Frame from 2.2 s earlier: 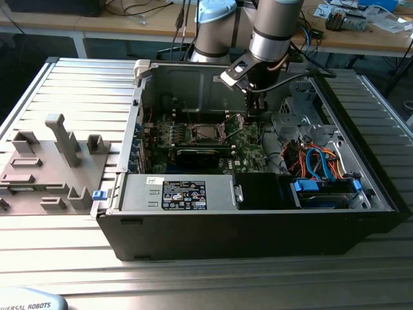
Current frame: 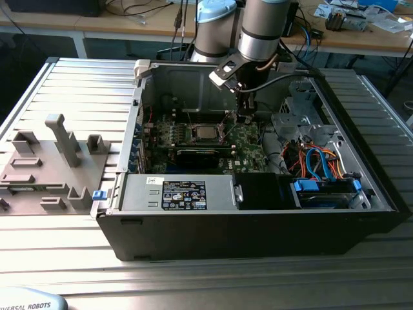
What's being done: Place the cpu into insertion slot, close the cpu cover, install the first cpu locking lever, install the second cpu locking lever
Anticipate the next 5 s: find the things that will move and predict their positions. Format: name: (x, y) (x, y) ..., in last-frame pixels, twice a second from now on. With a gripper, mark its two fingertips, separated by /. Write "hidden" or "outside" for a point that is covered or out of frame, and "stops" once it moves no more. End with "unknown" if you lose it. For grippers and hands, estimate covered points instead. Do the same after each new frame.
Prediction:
metal CPU socket cover: (228, 125) (227, 125) (226, 124) (226, 124) (225, 124) (224, 124) (223, 123) (223, 123) (220, 124) (211, 130) (207, 132)
gripper: (240, 121)/(240, 120) (238, 121)/(238, 120) (236, 121)/(236, 120) (235, 121)/(235, 120) (234, 121)/(234, 120) (233, 121)/(233, 120) (230, 121)/(230, 120) (229, 121)/(229, 120) stops

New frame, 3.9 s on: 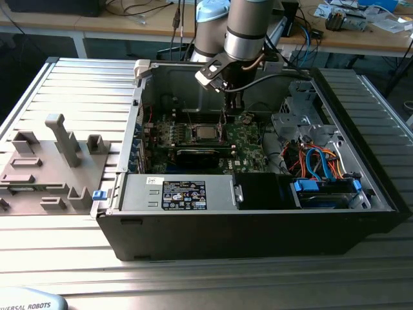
metal CPU socket cover: (222, 123) (213, 129) (207, 132) stops
gripper: (229, 121)/(229, 120) (228, 121)/(228, 120) (227, 121)/(226, 120) (226, 121)/(226, 120) (224, 121)/(224, 120) (223, 121)/(223, 121) (221, 121)/(221, 121) (219, 121)/(219, 121) (218, 121)/(218, 121) (216, 121)/(216, 121) (215, 121)/(215, 121)

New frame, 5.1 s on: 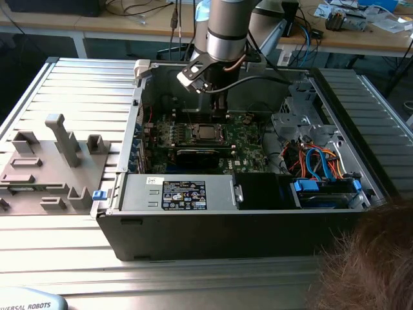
gripper: (215, 121)/(215, 121) (214, 122)/(214, 122) (213, 122)/(213, 122) (212, 122)/(212, 122) (212, 123)/(212, 123) (211, 123)/(211, 123) (210, 123)/(210, 123) (209, 124)/(209, 123) (207, 124)/(207, 124) (205, 126)/(205, 126) (202, 129)/(202, 129)

